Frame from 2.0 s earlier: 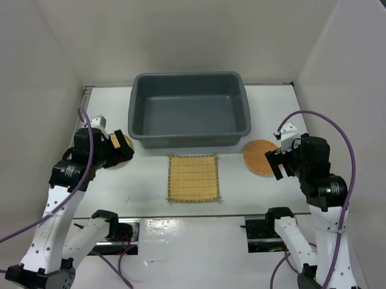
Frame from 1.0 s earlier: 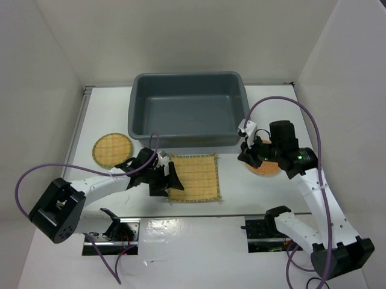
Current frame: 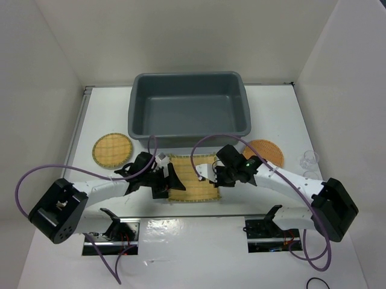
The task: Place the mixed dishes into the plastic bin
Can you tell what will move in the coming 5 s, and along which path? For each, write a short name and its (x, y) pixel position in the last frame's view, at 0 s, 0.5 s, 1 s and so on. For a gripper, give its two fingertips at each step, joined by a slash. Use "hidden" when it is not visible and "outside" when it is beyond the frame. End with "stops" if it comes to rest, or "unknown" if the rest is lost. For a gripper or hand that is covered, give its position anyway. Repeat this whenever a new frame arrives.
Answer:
square bamboo mat: (193, 178) (195, 176) (199, 173) (201, 168) (201, 149) (205, 120) (210, 107) (214, 107) (213, 110) stops
robot's left gripper: (171, 196)/(185, 189) (176, 195)/(189, 187) (179, 193)/(188, 188) (187, 187)/(187, 187) (181, 164)/(182, 164) (189, 103)/(189, 102) (196, 118)/(196, 118) (200, 117)/(200, 117) (193, 125)/(203, 114) (152, 93)/(169, 86) (124, 138)/(145, 132)
robot's right gripper: (218, 182)/(218, 182) (217, 184)/(217, 184) (214, 181)/(214, 181) (216, 181)/(216, 181) (254, 144)/(259, 141) (259, 149)/(271, 145) (258, 148)/(276, 143) (259, 148)/(279, 143) (264, 147)/(288, 143) (279, 127)/(302, 122) (274, 152)/(289, 148)

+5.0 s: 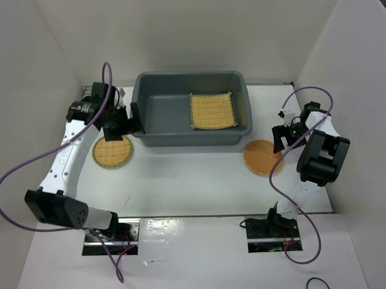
round orange woven plate: (263, 158) (263, 158) (254, 162) (271, 135) (262, 100) (202, 85) (203, 95) (207, 99) (211, 100) (211, 109) (211, 112)
robot's left gripper: (124, 138)/(145, 132) (127, 152)/(147, 145) (126, 153)/(146, 146) (125, 157)/(145, 149) (122, 154)/(141, 145) (104, 153)/(124, 143) (100, 157)/(120, 146) (100, 157)/(120, 146) (98, 154)/(118, 143) (100, 157)/(119, 145) (105, 164)/(114, 145)
robot's right gripper: (274, 152)/(289, 149) (275, 157)/(287, 156) (266, 166)/(267, 167) (277, 153)/(277, 153) (307, 79)/(308, 79) (215, 86)/(215, 86) (215, 101)/(215, 101) (221, 101)/(222, 101) (228, 111)/(233, 108) (231, 110)/(238, 106) (248, 75)/(266, 67)

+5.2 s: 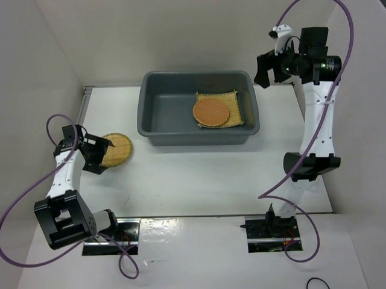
round yellow bamboo plate: (112, 150) (112, 150) (113, 147) (116, 138) (110, 106) (151, 63) (208, 88) (210, 103) (207, 107) stops
robot's left gripper: (106, 166)/(112, 147) (109, 176)/(110, 156) (113, 161)/(113, 146) (113, 150)/(113, 150) (98, 120)/(98, 120) (146, 73)/(146, 73) (200, 93)/(200, 93) (199, 112)/(199, 112) (189, 114)/(200, 102) (175, 115)/(185, 105) (195, 120)/(201, 114)
robot's right gripper: (255, 80)/(273, 70) (257, 116)/(272, 109) (264, 122)/(281, 115) (265, 130)/(283, 123) (264, 139)/(281, 134) (273, 145)/(290, 145) (274, 141)/(292, 142) (278, 125)/(296, 125) (276, 128)/(293, 127) stops

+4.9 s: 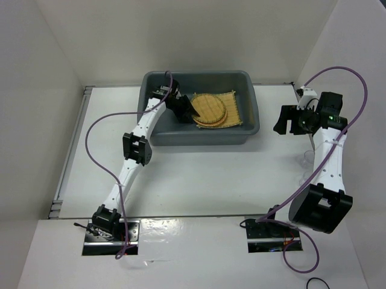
square bamboo mat: (217, 110) (218, 110) (218, 110) (212, 112) stops
round yellow bamboo plate: (208, 109) (214, 103) (215, 105) (209, 109) stops
clear plastic cup: (309, 160) (309, 160) (309, 160) (309, 160) (309, 160) hidden hidden hidden hidden (225, 57) (194, 96)
robot's left gripper: (192, 123)/(199, 116) (201, 111)/(206, 104) (203, 115)/(209, 107) (191, 121)/(201, 111) (188, 113)/(200, 103) (172, 84)/(188, 77) (143, 76)/(162, 69) (131, 75)/(152, 67) (117, 80)/(139, 71) (95, 128)/(117, 118) (96, 154)/(117, 144)
robot's right gripper: (275, 128)/(292, 128) (277, 128)/(294, 128) (278, 129)/(295, 128) (283, 128)/(304, 126) (291, 149)/(312, 148) (290, 164)/(310, 163) (291, 166)/(309, 165) (300, 146)/(320, 144) (299, 150)/(303, 150) (277, 76)/(277, 76) (176, 93)/(176, 93)

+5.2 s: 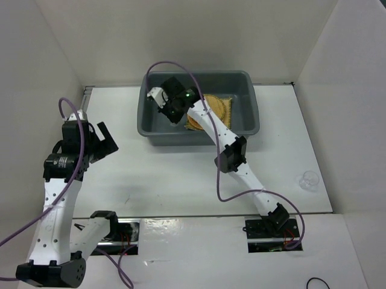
robot's left gripper: (93, 154)/(115, 144) (95, 155)/(117, 145) (95, 155)/(117, 145) (94, 153)/(115, 142) (103, 154)/(123, 144) (105, 154)/(125, 145) (106, 154)/(126, 145) (105, 153)/(125, 144) stops
robot's right gripper: (172, 121)/(172, 121) (170, 125)/(171, 124) (171, 124)/(177, 113) (251, 98)/(273, 87) (286, 172)/(308, 166) (290, 177)/(313, 172) (290, 185)/(309, 181) (301, 168)/(301, 168) (241, 67)/(241, 67) (181, 100)/(181, 100) (177, 114)/(177, 113)

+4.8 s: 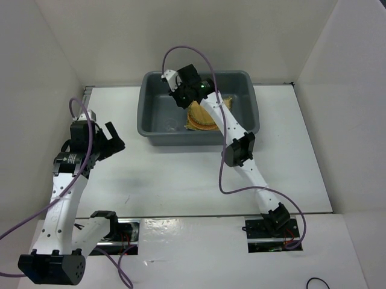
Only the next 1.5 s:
robot's left gripper: (103, 152)/(123, 142) (107, 151)/(128, 142) (107, 151)/(127, 142) (114, 152)/(133, 144)
robot's right gripper: (178, 105)/(178, 105) (175, 119)/(178, 115) (193, 78)/(210, 69) (258, 112)/(279, 104)

